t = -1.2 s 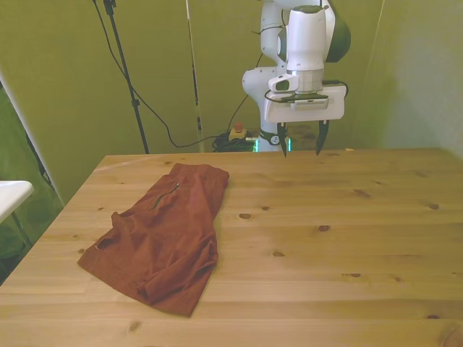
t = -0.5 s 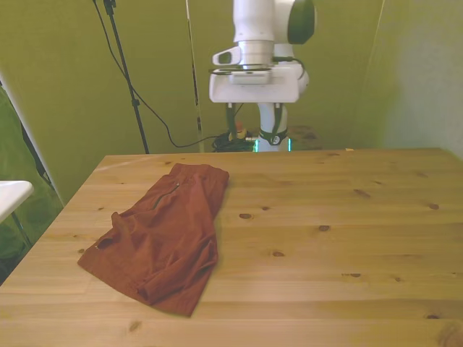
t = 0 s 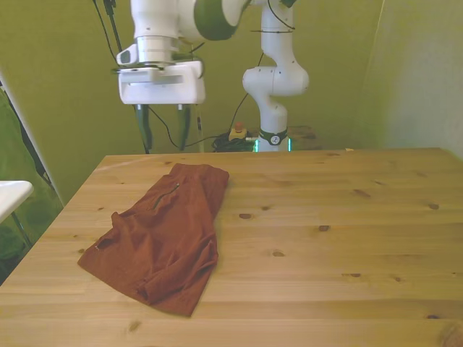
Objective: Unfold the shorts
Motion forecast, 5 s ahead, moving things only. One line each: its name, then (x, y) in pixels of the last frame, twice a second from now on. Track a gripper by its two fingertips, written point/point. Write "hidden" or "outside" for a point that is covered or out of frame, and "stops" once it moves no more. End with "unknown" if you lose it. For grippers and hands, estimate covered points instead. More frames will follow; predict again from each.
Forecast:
rust-red shorts: (165, 241) (165, 241) (165, 241) (165, 241) (165, 241) (165, 241) (169, 242) (178, 245) (188, 248) (203, 251) (214, 253)
gripper: (147, 147)/(176, 149) (104, 183)/(122, 188) (111, 218)/(127, 224) (120, 229)/(136, 236) (126, 233)/(137, 238) (131, 236)/(135, 238) (133, 233)/(133, 233) (169, 214)/(169, 214) (273, 218)/(273, 218) (314, 240)/(314, 240) (323, 224)/(332, 224)

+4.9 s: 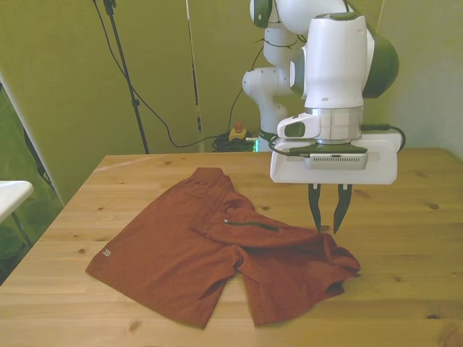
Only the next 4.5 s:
rust-red shorts: (214, 253) (215, 253) (215, 253) (215, 253) (215, 253) (217, 253) (219, 253) (220, 252) (236, 245) (252, 238)
gripper: (323, 229)/(330, 229) (269, 185)/(293, 186) (190, 188)/(227, 186) (178, 218)/(211, 211) (187, 228)/(220, 220) (193, 229)/(216, 223) (200, 227)/(210, 224) (223, 217)/(223, 217) (293, 189)/(293, 189) (308, 174)/(308, 174)

